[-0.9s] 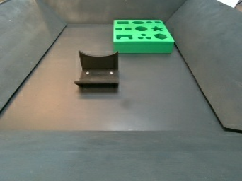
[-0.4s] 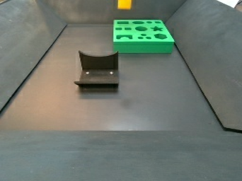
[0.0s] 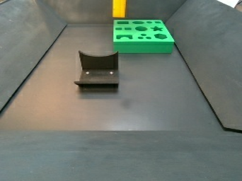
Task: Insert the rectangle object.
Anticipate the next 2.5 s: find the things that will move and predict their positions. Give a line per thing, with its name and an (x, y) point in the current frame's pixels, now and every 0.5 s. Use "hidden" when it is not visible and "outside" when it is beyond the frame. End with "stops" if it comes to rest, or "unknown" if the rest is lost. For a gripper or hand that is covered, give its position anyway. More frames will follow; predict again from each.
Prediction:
yellow rectangular block: (119, 8) (120, 10) (123, 11) stops

